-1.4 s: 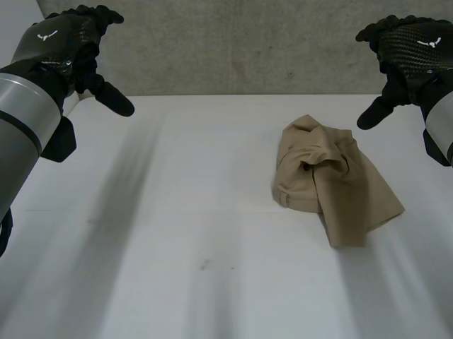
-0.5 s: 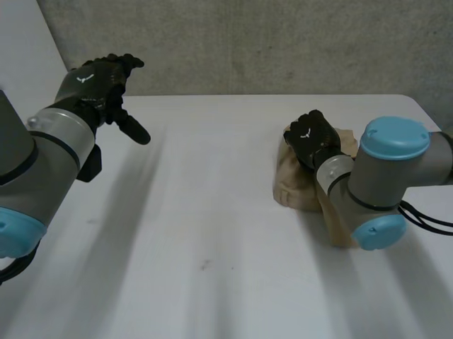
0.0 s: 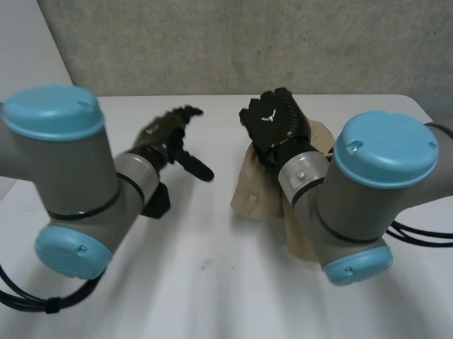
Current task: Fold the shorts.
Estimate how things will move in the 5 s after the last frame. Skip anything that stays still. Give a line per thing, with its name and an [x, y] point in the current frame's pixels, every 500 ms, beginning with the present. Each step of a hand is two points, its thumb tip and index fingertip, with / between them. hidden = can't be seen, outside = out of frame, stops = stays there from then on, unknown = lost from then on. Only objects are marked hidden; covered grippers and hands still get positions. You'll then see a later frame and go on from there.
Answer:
khaki shorts: [299, 186] [222, 157] [146, 129] [113, 125] [223, 203] [223, 203] [224, 182] [219, 156] [218, 167] [227, 173] [222, 182]
left robot hand: [211, 177]/[202, 112] outside outside outside [314, 217]/[340, 142] [236, 220]/[255, 158] [181, 182]/[190, 138] [161, 112]/[162, 79] [160, 99]/[162, 67] [168, 135]/[175, 100] [151, 211]/[168, 157]
right robot hand: [265, 162]/[244, 121] [284, 174]/[267, 121] [304, 186]/[290, 121] [327, 195]/[316, 123] [354, 202]/[347, 139] [342, 228]/[331, 187] [344, 204]/[333, 177] [364, 122]/[356, 92] [353, 98]/[349, 66] [319, 146]/[314, 116] [304, 224]/[291, 189]

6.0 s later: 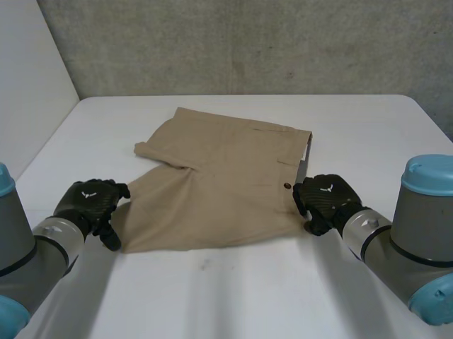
khaki shorts: [221, 184] [221, 183] [221, 183] [221, 184] [220, 185] [219, 185] [219, 185] [219, 185] [221, 186] [228, 193] [242, 199]
left robot hand: [117, 247]/[129, 196] [122, 252]/[135, 202] [127, 257]/[142, 208] [132, 254]/[146, 213] [121, 249]/[134, 224] [124, 262]/[134, 237] [124, 268]/[137, 239] [125, 262]/[138, 234] [122, 250]/[134, 225] [114, 241]/[126, 217] [143, 204]/[152, 185]
right robot hand: [309, 227]/[302, 213] [306, 222]/[299, 208] [303, 217]/[296, 203] [314, 216]/[309, 204] [312, 216]/[306, 204] [313, 220]/[307, 208] [313, 222]/[308, 210] [313, 223]/[308, 211] [316, 227]/[310, 214] [334, 232]/[323, 218] [350, 211]/[341, 196]

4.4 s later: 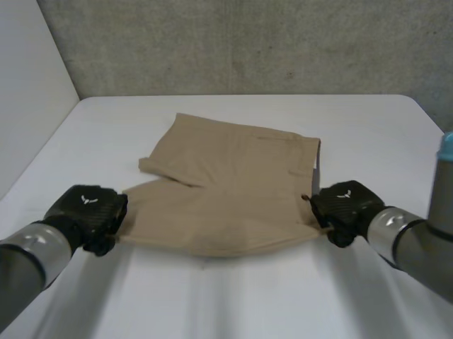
khaki shorts: [226, 191] [239, 198] [252, 198] [256, 185] [256, 183] [277, 188] [302, 193] [276, 196] [255, 200] [251, 201] [248, 203]
left robot hand: [108, 248]/[120, 223] [137, 211]/[147, 191] [166, 164]/[172, 148] [183, 148]/[193, 113] [181, 163]/[196, 106] [170, 185]/[185, 123] [156, 200]/[170, 135] [193, 185]/[208, 120] [216, 169]/[231, 103] [186, 151]/[195, 78] [162, 136]/[167, 58]
right robot hand: [331, 237]/[320, 222] [347, 215]/[338, 201] [356, 185]/[349, 171] [348, 169]/[336, 132] [346, 187]/[334, 134] [380, 193]/[372, 158] [415, 187]/[408, 172] [350, 177]/[338, 136] [301, 165]/[286, 101] [318, 142]/[310, 70] [331, 123]/[330, 45]

